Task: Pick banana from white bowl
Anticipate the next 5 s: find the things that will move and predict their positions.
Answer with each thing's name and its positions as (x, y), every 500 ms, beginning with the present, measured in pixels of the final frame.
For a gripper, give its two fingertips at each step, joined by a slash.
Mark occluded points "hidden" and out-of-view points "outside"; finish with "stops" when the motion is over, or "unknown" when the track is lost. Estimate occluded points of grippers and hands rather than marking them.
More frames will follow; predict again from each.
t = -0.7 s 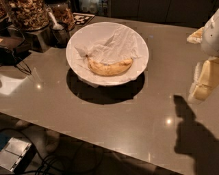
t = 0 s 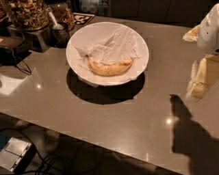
robot gripper: (191, 99)/(184, 38) (174, 92)/(169, 34) (158, 84)/(155, 29) (143, 77)/(141, 26) (131, 72)/(131, 26) (117, 71)/(119, 29) (103, 69)/(107, 33) (101, 71)/(106, 39) (105, 76)/(110, 48) (110, 80)/(114, 56) (112, 77)/(114, 65)

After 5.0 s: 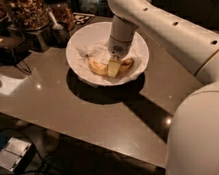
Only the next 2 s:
spotted yellow banana: (110, 68) (114, 67) (117, 63) (119, 58) (121, 57)
robot gripper: (112, 77)/(114, 65) (113, 76)/(117, 64) (116, 73)/(121, 60) (120, 71)/(125, 56) (124, 71)/(128, 54)

